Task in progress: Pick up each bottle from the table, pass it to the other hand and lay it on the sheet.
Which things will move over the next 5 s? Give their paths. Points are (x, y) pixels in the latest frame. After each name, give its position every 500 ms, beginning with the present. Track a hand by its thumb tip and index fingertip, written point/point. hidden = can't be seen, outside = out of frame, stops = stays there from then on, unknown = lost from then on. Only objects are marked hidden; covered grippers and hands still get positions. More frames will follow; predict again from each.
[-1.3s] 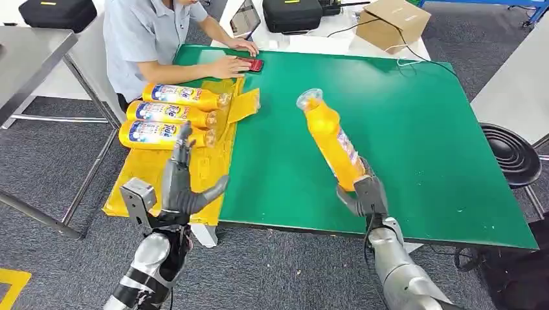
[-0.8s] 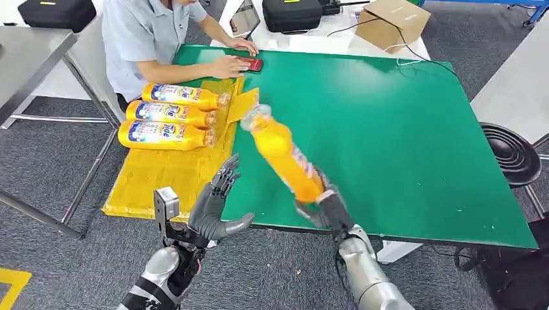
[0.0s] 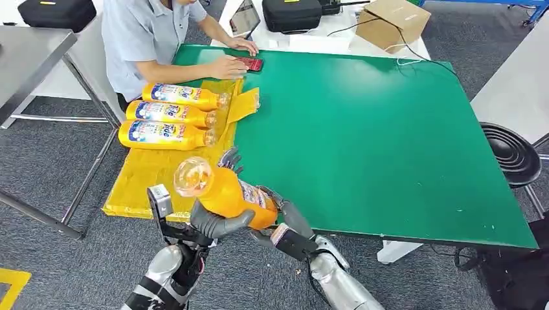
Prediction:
orange detergent bottle: (230, 195) (230, 192) (214, 165) (208, 151) (205, 156) (196, 164) (197, 173) stops
left robot hand: (254, 212)/(237, 149) (251, 207)/(239, 165) (231, 185)/(209, 151) (220, 174)/(201, 137) (216, 176)/(206, 139) (210, 181)/(203, 149) (212, 189)/(210, 152) (220, 188)/(214, 144) (208, 176)/(194, 136) (164, 161)/(147, 135) (214, 199)/(173, 152)
right robot hand: (251, 229)/(258, 188) (251, 240)/(259, 188) (256, 241)/(260, 186) (265, 231)/(259, 182) (266, 228)/(254, 183) (261, 230)/(247, 187) (257, 232)/(243, 191) (256, 234)/(243, 195) (259, 234)/(247, 195) (265, 234)/(255, 194) (288, 243)/(324, 183)
human hand on the left: (235, 58)/(250, 66) (235, 58)/(250, 66) (235, 58)/(248, 66) (235, 58)/(247, 66) (235, 59)/(247, 67) (234, 59)/(246, 67) (235, 59)/(247, 67) (235, 59)/(247, 67) (237, 56)/(249, 61) (241, 49)/(254, 46) (230, 22)/(238, 27)

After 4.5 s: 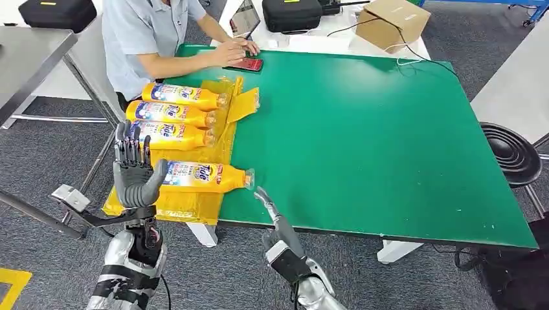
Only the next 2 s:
left robot hand: (164, 161)/(147, 135) (214, 199)/(173, 152) (224, 212)/(187, 163) (234, 226)/(201, 174) (242, 236)/(213, 183)
right robot hand: (265, 234)/(255, 194) (288, 243)/(324, 183) (286, 248)/(323, 190) (284, 252)/(322, 197) (282, 256)/(321, 202)
human hand on the left: (241, 49)/(254, 46) (230, 22)/(238, 27) (233, 24)/(242, 29) (235, 27)/(245, 31) (238, 28)/(248, 33)

